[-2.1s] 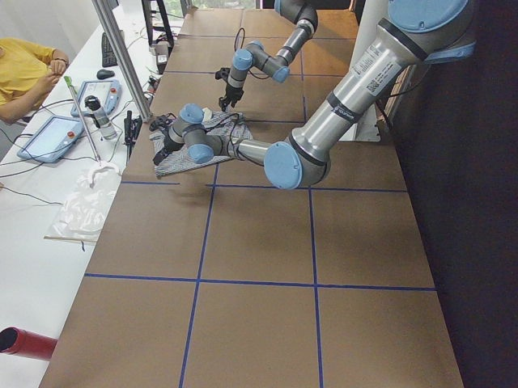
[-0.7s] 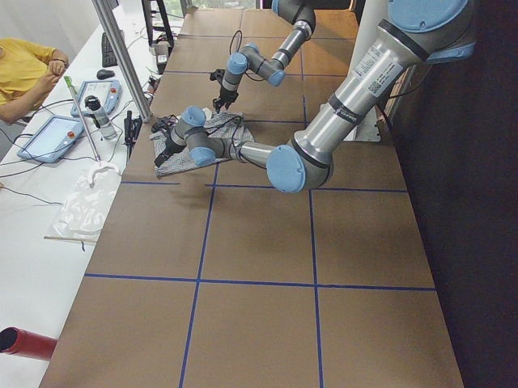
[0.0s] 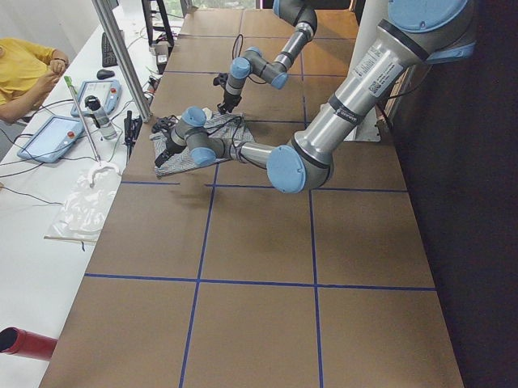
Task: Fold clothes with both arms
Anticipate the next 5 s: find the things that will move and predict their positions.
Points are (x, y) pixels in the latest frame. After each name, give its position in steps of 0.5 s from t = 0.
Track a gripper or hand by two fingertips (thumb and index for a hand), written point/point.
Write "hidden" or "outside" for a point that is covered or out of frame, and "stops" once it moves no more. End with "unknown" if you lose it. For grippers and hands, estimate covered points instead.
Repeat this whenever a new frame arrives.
striped shirt: (200, 142) (209, 137) (219, 131) (229, 125) (235, 121) stops
robot's right gripper: (223, 117)/(230, 113) (226, 114)/(228, 113) (235, 105)/(236, 105) (262, 102)/(262, 102) (270, 100)/(272, 98) (273, 93)/(278, 82) (272, 108)/(274, 96) (274, 111)/(272, 102) (275, 112)/(273, 104) (274, 108)/(273, 104) (272, 100)/(272, 99)

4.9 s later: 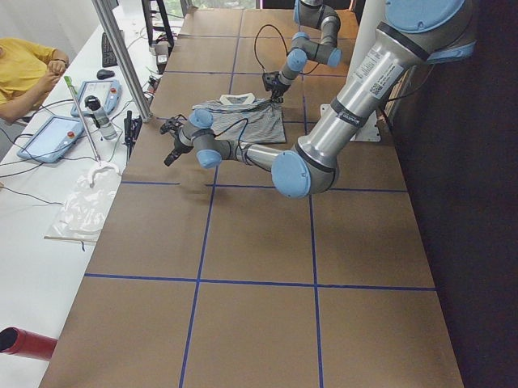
robot's right gripper: (272, 103)/(271, 101) (273, 95)/(272, 92) (274, 93)/(273, 89) (269, 97)/(268, 93) (264, 101)/(263, 97) (264, 102)/(263, 98) (265, 103)/(264, 100) (265, 102)/(265, 102) (267, 96)/(267, 96) (272, 95)/(272, 95) (270, 95)/(270, 87)

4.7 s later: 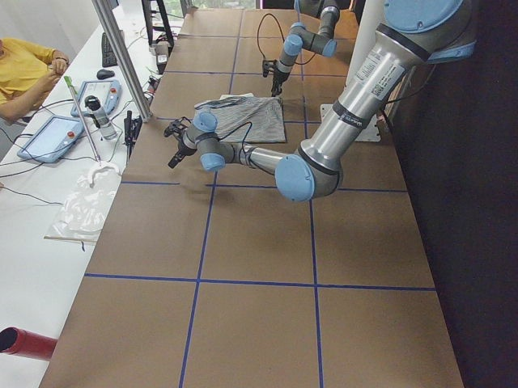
robot's left gripper: (171, 167)/(184, 155) (181, 153)/(192, 139) (223, 140)/(231, 123) (266, 139)/(267, 121) (279, 141)/(277, 130) (282, 142)/(280, 132) (282, 141)/(281, 132) (281, 137)/(281, 136) stops
robot's right gripper: (273, 96)/(273, 94) (268, 93)/(267, 82) (267, 86)/(269, 79) (267, 84)/(270, 79) (267, 84)/(270, 79) (267, 84)/(270, 79) (267, 84)/(270, 79) (267, 84)/(270, 79) (267, 89)/(273, 85) (268, 100)/(275, 96) (269, 106)/(276, 101)

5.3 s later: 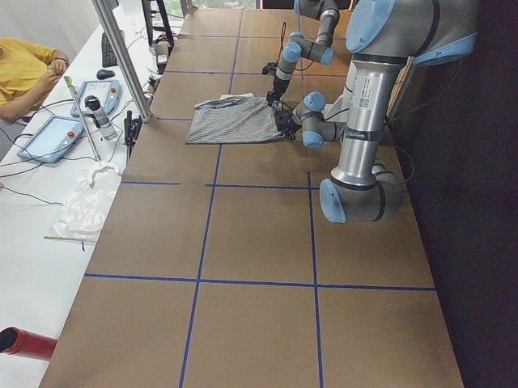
striped shirt: (237, 120) (238, 119) (243, 117) (247, 114) (251, 114) (254, 116) (250, 117) (246, 118) stops
robot's left gripper: (282, 134)/(282, 134) (282, 134)/(282, 134) (282, 132)/(282, 132) (287, 116)/(287, 116) (299, 98)/(299, 97) (279, 104)/(279, 103) (248, 109)/(248, 109) (227, 125)/(227, 124) (223, 131)/(223, 130) (218, 132)/(223, 121) (217, 134)/(224, 120)
robot's right gripper: (270, 106)/(277, 101) (271, 106)/(276, 103) (273, 104)/(273, 104) (278, 90)/(279, 89) (288, 78)/(289, 77) (275, 83)/(276, 82) (254, 91)/(255, 91) (244, 101)/(244, 100) (241, 101)/(242, 100) (233, 98)/(240, 92) (246, 108)/(252, 98)

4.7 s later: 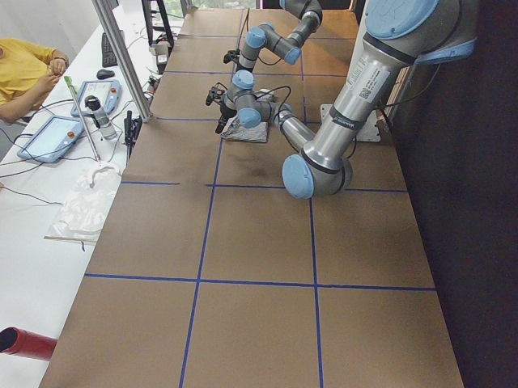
robot's left gripper: (217, 134)/(223, 120) (217, 134)/(223, 120) (216, 133)/(223, 119) (217, 133)/(224, 119) (219, 134)/(225, 120) (233, 134)/(238, 120) (240, 138)/(245, 125) (221, 141)/(226, 128) (191, 143)/(198, 132) (194, 138)/(204, 125) (200, 142)/(213, 129)
robot's right gripper: (235, 99)/(243, 91) (252, 112)/(256, 101) (248, 113)/(252, 101) (233, 109)/(239, 96) (213, 93)/(219, 81) (209, 86)/(216, 75) (211, 85)/(217, 74) (212, 85)/(218, 74) (213, 85)/(219, 73) (220, 79)/(225, 68) (234, 52)/(237, 42)

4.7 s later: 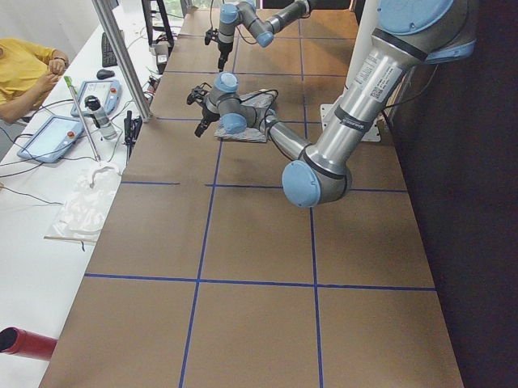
human hand on the right: (50, 68)/(54, 74) (50, 68)/(54, 74) (50, 68)/(54, 74) (46, 70)/(50, 76) (34, 76)/(37, 82) (22, 82)/(24, 89) (17, 85)/(19, 92) (19, 83)/(21, 90) stops
robot's left gripper: (199, 136)/(210, 123) (200, 150)/(214, 137) (198, 188)/(210, 172) (204, 245)/(215, 222) (225, 283)/(235, 256) (232, 294)/(243, 266) (231, 296)/(242, 269) (228, 285)/(239, 257) (220, 280)/(233, 254) (222, 282)/(235, 255) (224, 283)/(236, 256)
robot's right gripper: (224, 70)/(228, 59) (243, 39)/(244, 29) (255, 22)/(256, 13) (259, 15)/(261, 7) (262, 11)/(264, 4) stops

